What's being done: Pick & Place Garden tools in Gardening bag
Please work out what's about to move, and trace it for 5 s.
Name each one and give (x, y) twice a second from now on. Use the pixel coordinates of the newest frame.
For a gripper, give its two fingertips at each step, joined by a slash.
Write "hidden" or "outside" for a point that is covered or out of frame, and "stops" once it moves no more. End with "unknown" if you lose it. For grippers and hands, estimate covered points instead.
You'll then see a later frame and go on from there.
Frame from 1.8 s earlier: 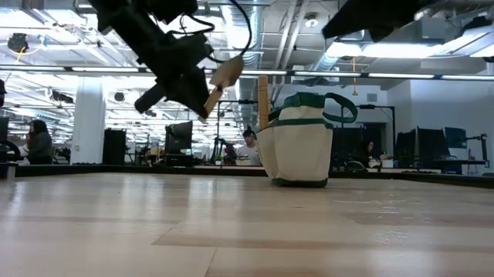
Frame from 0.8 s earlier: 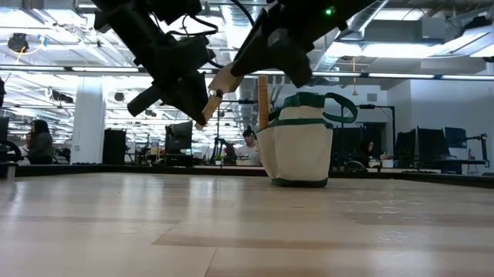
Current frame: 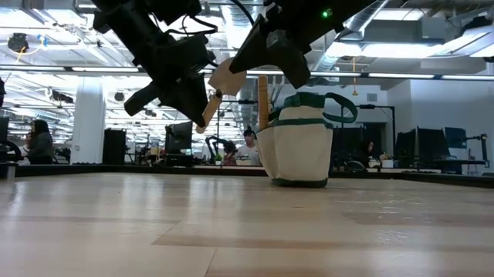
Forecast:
small shovel with wooden handle: (223, 92) (264, 74) (304, 56) (325, 26) (341, 9) (335, 4) hidden hidden hidden hidden hidden
garden tool with wooden handle: (265, 118) (270, 118) (275, 119) (270, 118) stops
robot's left gripper: (209, 118)/(206, 120) (212, 109)/(205, 118) (222, 81)/(221, 83) (234, 18)/(234, 18) (267, 27)/(267, 19) (285, 1)/outside (306, 8)/outside outside outside outside outside
robot's right gripper: (232, 67)/(232, 67) (255, 56)/(255, 56) (320, 29)/(320, 29) outside (387, 2)/(387, 2) outside outside outside outside stops

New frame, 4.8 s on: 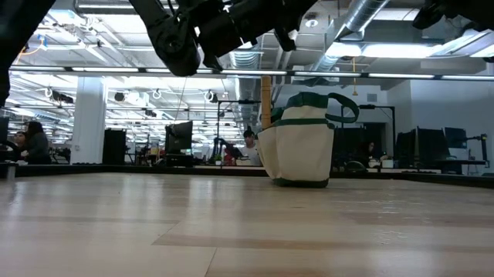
small shovel with wooden handle: hidden hidden hidden hidden hidden hidden (333, 10) (303, 20) (307, 20) (312, 21) (308, 29)
robot's left gripper: outside outside outside outside outside outside outside (280, 7)/(281, 3) (280, 7)/(281, 3) (285, 7)/(286, 2) (300, 32)/(302, 28)
robot's right gripper: outside outside outside outside outside outside (411, 24)/(410, 36) (436, 16)/(431, 30) (443, 17)/(443, 18) outside outside

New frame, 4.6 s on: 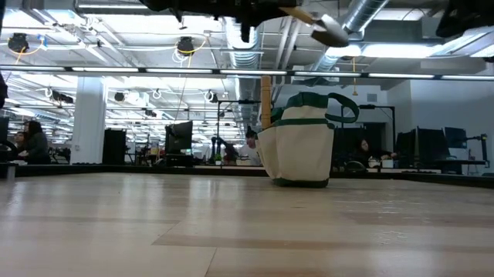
small shovel with wooden handle: (313, 22) (307, 31) (302, 40) (296, 48) (296, 50) (287, 36) (275, 19) (262, 2) (251, 12) (238, 52) (250, 85)
cream and green gardening bag: (299, 141) (299, 141) (299, 141) (299, 141) (299, 141) (291, 141) (281, 141) (271, 141) (247, 143) stops
garden tool with wooden handle: (266, 118) (266, 118) (266, 118) (266, 118) (266, 118) (259, 118) (249, 119) (240, 119) (223, 123) stops
robot's left gripper: (292, 7)/(293, 2) (299, 31)/(300, 28) (284, 22)/(284, 19) (282, 25)/(282, 25) (283, 29)/(283, 28) (269, 6)/(269, 5) outside outside outside (229, 26)/(229, 24) (244, 58)/(245, 56)
robot's right gripper: outside outside (384, 30)/(384, 30) (380, 38)/(380, 38) (372, 77)/(372, 77) (358, 119)/(358, 119) (324, 137)/(324, 137) (280, 155)/(280, 155) (236, 145)/(236, 145) (289, 95)/(289, 95) (330, 69)/(330, 69)

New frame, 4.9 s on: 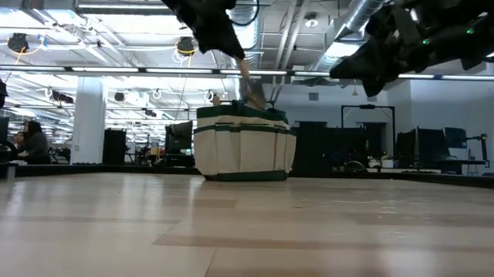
small shovel with wooden handle: (249, 82) (251, 95) (252, 105) (252, 109) (252, 113) stops
robot's left gripper: (242, 55)/(243, 53) (248, 71)/(250, 69) (247, 87)/(249, 86) (249, 105)/(251, 104) (259, 98)/(263, 95) (244, 31)/(247, 23) outside (174, 11)/(174, 11) (146, 3)/(146, 3) (138, 11)/(138, 11) (136, 13)/(136, 13)
robot's right gripper: (327, 73)/(327, 73) (330, 76)/(330, 76) (330, 76)/(330, 76) (330, 76)/(330, 76) (330, 76)/(330, 76) (329, 68)/(329, 68) (329, 37)/(329, 37) (354, 13)/(354, 13) outside outside outside

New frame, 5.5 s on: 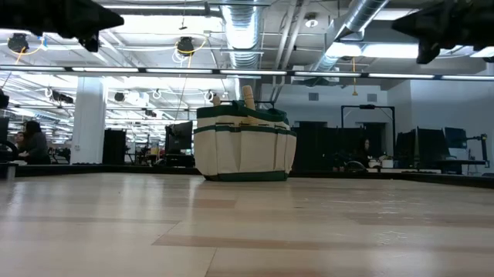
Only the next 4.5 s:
robot's left gripper: (125, 21)/(125, 21) (125, 34)/(125, 34) (127, 39)/(127, 39) (127, 37)/(127, 37) (132, 73)/(132, 72) (133, 90)/(133, 90) (134, 97)/(134, 97) stops
robot's right gripper: (393, 22)/(393, 22) (386, 34)/(386, 34) (380, 58)/(380, 58) (379, 76)/(379, 76) stops

